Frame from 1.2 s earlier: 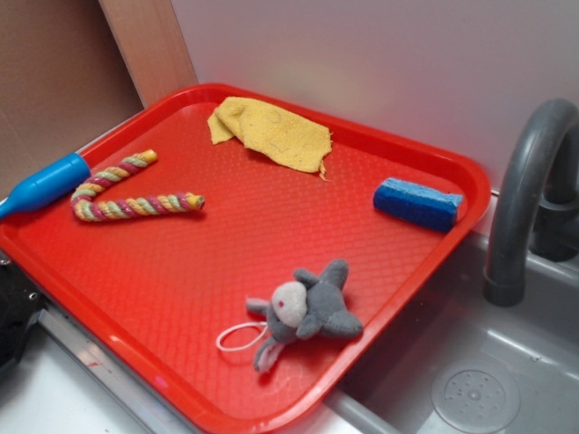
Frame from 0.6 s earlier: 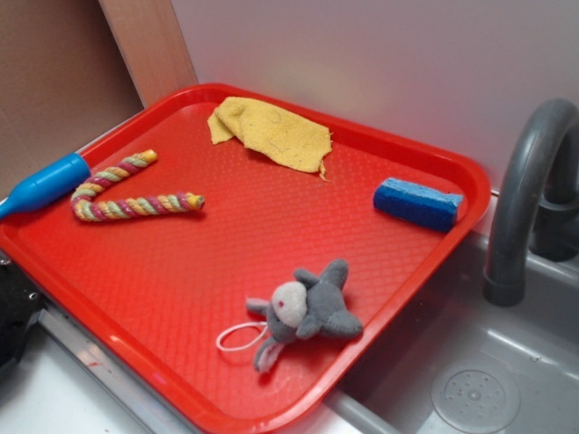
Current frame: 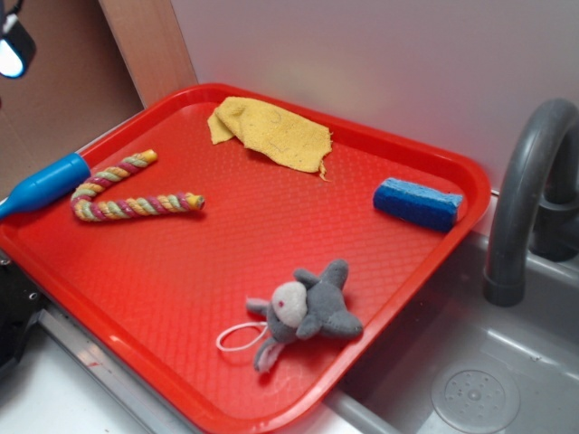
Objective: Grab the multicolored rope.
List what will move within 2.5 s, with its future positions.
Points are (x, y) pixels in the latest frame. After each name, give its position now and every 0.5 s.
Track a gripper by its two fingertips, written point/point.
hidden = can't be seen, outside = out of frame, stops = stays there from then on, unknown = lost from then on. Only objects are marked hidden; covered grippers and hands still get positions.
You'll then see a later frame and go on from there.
robot's right gripper: (11, 68)/outside (35, 113)/(6, 154) (71, 158)/(46, 195) (101, 183)/(82, 219) (123, 198)/(105, 235) (133, 209)/(122, 234)

